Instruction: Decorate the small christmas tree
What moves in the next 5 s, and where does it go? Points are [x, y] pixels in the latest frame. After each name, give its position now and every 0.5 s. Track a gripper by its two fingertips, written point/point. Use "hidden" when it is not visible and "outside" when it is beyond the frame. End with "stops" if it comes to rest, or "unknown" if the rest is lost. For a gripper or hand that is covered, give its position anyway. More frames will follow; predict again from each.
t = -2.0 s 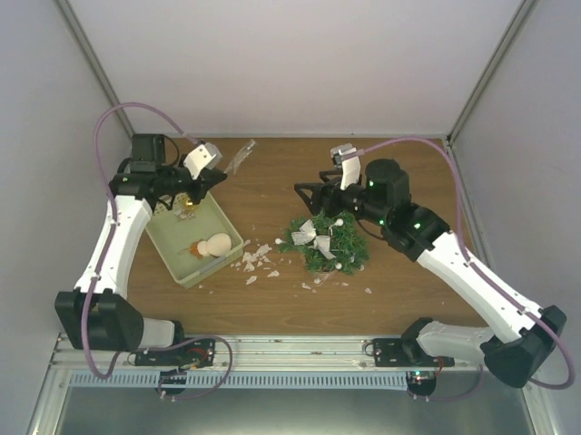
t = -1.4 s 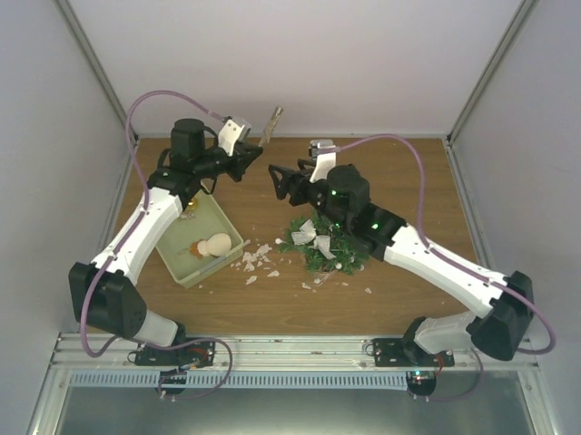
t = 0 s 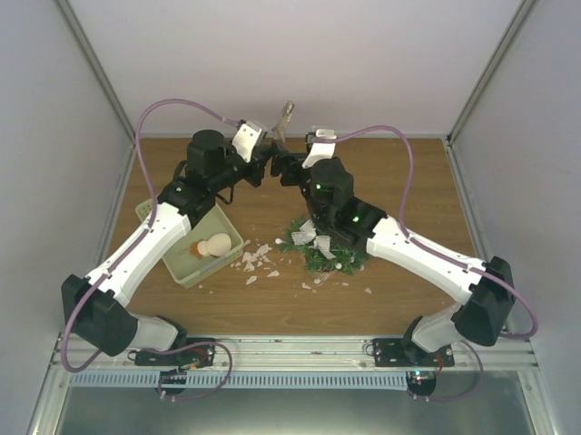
gold glitter star topper: [283, 122] [286, 124] [290, 126] [291, 126] [289, 123] [299, 149] [291, 168] [283, 187] [280, 196] [280, 197] [281, 192]
robot's left gripper: [274, 149]/[274, 149] [279, 156]/[279, 156] [279, 156]/[281, 158] [280, 155]/[282, 157] [265, 134]/[277, 158] [243, 135]/[248, 165] [249, 147]/[247, 180] [264, 171]/[261, 198] [272, 186]/[270, 200] [274, 195]/[273, 199] [275, 195]/[274, 199]
robot's right gripper: [275, 141]/[308, 142] [282, 138]/[312, 139] [286, 137]/[302, 137] [295, 136]/[297, 136] [303, 125]/[304, 124] [310, 163]/[311, 162] [302, 202]/[303, 201] [287, 199]/[288, 198] [283, 197]/[283, 196] [283, 199]/[284, 196] [282, 203]/[287, 187]

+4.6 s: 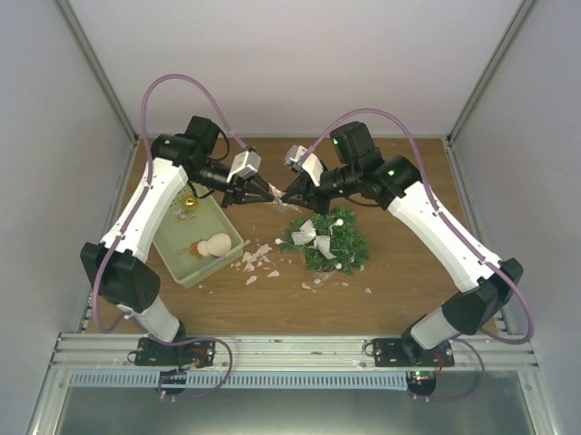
gold glitter star topper: [281, 198] [282, 190] [283, 183] [284, 178] [284, 176] [285, 175] [288, 173] [291, 171] [303, 164] [339, 149] [368, 195]
robot's left gripper: [274, 195]/[273, 199] [275, 195]/[274, 199] [274, 186]/[274, 189] [271, 170]/[271, 174] [273, 173]/[273, 176] [274, 173]/[273, 176] [280, 173]/[280, 176] [283, 172]/[283, 175] [280, 159]/[280, 173] [246, 138]/[252, 163] [240, 139]/[247, 162]
robot's right gripper: [283, 200]/[284, 195] [284, 199]/[292, 180] [319, 170]/[338, 146] [310, 184]/[322, 162] [306, 190]/[311, 170] [303, 190]/[304, 175] [298, 184]/[298, 176] [296, 179]/[296, 177] [299, 164]/[300, 164] [347, 151]/[348, 150] [374, 202]/[375, 202]

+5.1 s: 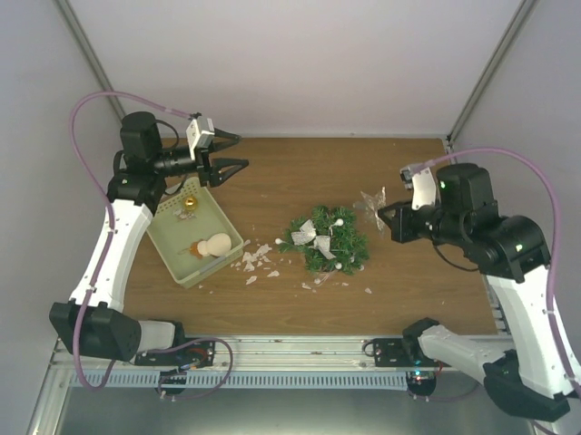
gold glitter star topper: [375, 208] [375, 232] [372, 240] [368, 242] [364, 241] [363, 242] [364, 243] [361, 244] [362, 246] [364, 247] [367, 255]
robot's right gripper: [379, 213]/[380, 213] [379, 235]/[380, 235] [377, 244]/[377, 244] [371, 245]/[371, 245] [364, 241]/[365, 241] [365, 242]/[365, 242] [363, 242]/[364, 242] [360, 243]/[361, 243] [356, 241]/[366, 241] [362, 237]/[375, 236] [368, 237]/[382, 237]

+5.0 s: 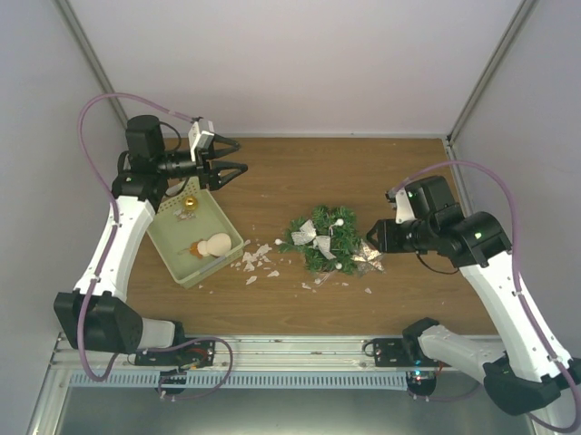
robot's right gripper: [368, 237]/[382, 237] [384, 231]/[400, 232] [396, 261]/[409, 266] [380, 272]/[393, 278] [375, 269]/[390, 278] [372, 270]/[388, 280] [370, 267]/[382, 273] [372, 265]/[378, 269] [376, 258]/[382, 260] [368, 245]/[373, 247] [362, 233]/[367, 234]

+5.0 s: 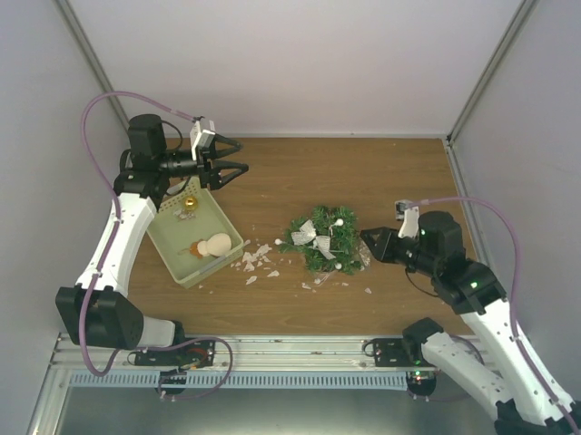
gold glitter star topper: [364, 250] [369, 261] [382, 290] [388, 317] stops
robot's left gripper: [241, 146]/[247, 167] [242, 146]/[247, 167] [245, 147]/[250, 168] [269, 160]/[274, 187] [298, 197]/[298, 229] [345, 276]/[333, 308] [376, 307]/[360, 336] [379, 311]/[365, 336] [384, 317]/[373, 336] [380, 323]/[377, 329] [375, 322]/[373, 325]
robot's right gripper: [361, 233]/[366, 234] [371, 222]/[380, 223] [398, 251]/[409, 254] [387, 281]/[401, 288] [392, 259]/[410, 272] [412, 224]/[436, 241] [429, 211]/[459, 231] stops

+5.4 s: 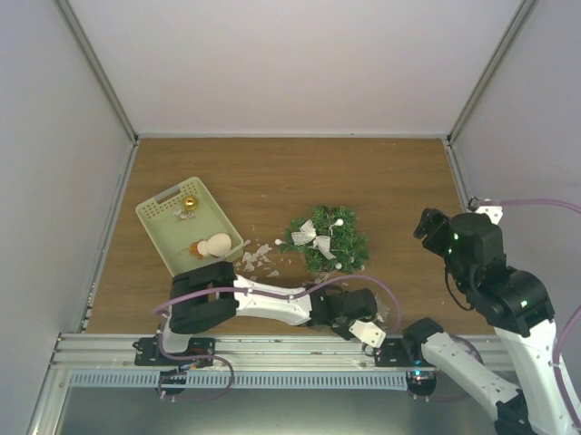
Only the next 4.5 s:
gold glitter star topper: [375, 313] [387, 297] [408, 283] [402, 237] [376, 179] [349, 167] [345, 181] [348, 184] [351, 182] [369, 186]
robot's left gripper: [363, 316]/[362, 319] [372, 300]/[372, 302] [389, 295]/[388, 296] [393, 262]/[393, 263] [359, 193]/[359, 194] [329, 179]/[329, 179] [324, 190]/[324, 191] [330, 191]/[330, 191] [333, 195]/[333, 198] [328, 176]/[328, 201]
robot's right gripper: [425, 211]/[458, 229] [425, 207]/[459, 224] [443, 204]/[480, 224] [427, 195]/[465, 211] [406, 186]/[438, 201] [370, 172]/[393, 181] [360, 174]/[375, 182] [352, 181]/[361, 184] [351, 185]/[353, 185] [362, 187]/[363, 187]

